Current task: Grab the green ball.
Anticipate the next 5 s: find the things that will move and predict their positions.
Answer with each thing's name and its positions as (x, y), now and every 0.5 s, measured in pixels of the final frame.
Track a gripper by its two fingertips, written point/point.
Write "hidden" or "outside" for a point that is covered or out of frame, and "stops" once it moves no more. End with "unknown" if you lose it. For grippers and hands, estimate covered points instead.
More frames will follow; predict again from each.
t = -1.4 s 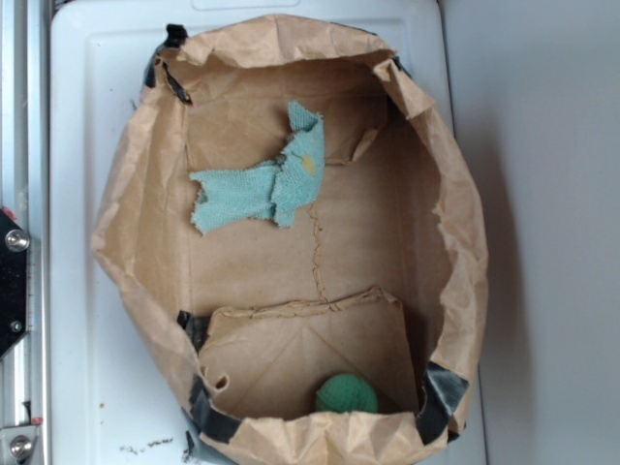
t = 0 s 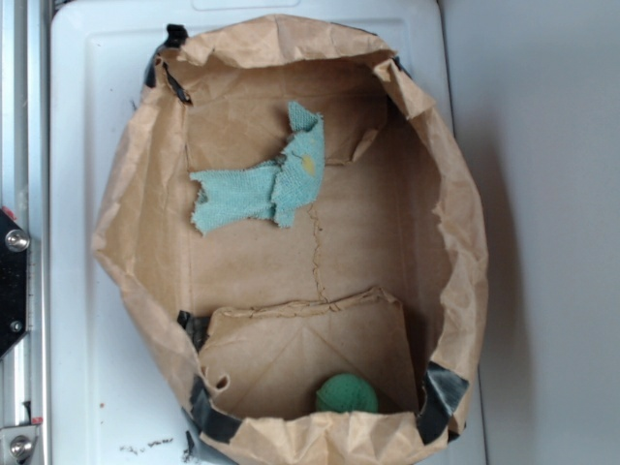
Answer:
black robot gripper: outside outside (172, 360)/(246, 229) (202, 333)/(273, 207) (235, 321)/(305, 199) (269, 308)/(337, 192) (286, 301)/(354, 192) (279, 302)/(347, 204) (274, 333)/(347, 240) (271, 341)/(344, 251) (267, 350)/(341, 261)

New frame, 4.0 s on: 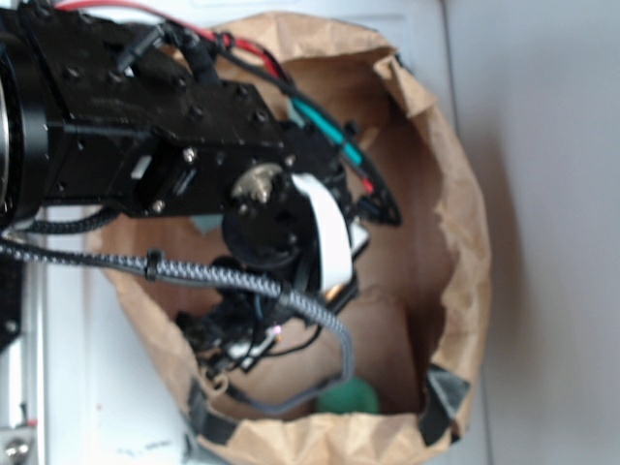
black robot gripper: (274, 333)/(347, 240) (271, 341)/(344, 251) (267, 350)/(341, 261) (263, 358)/(339, 272) (278, 375)/(352, 292) (297, 394)/(369, 314) (317, 415)/(387, 341) (323, 424)/(379, 360) (326, 418)/(358, 378) (310, 399)/(342, 355) (299, 374)/(330, 326)

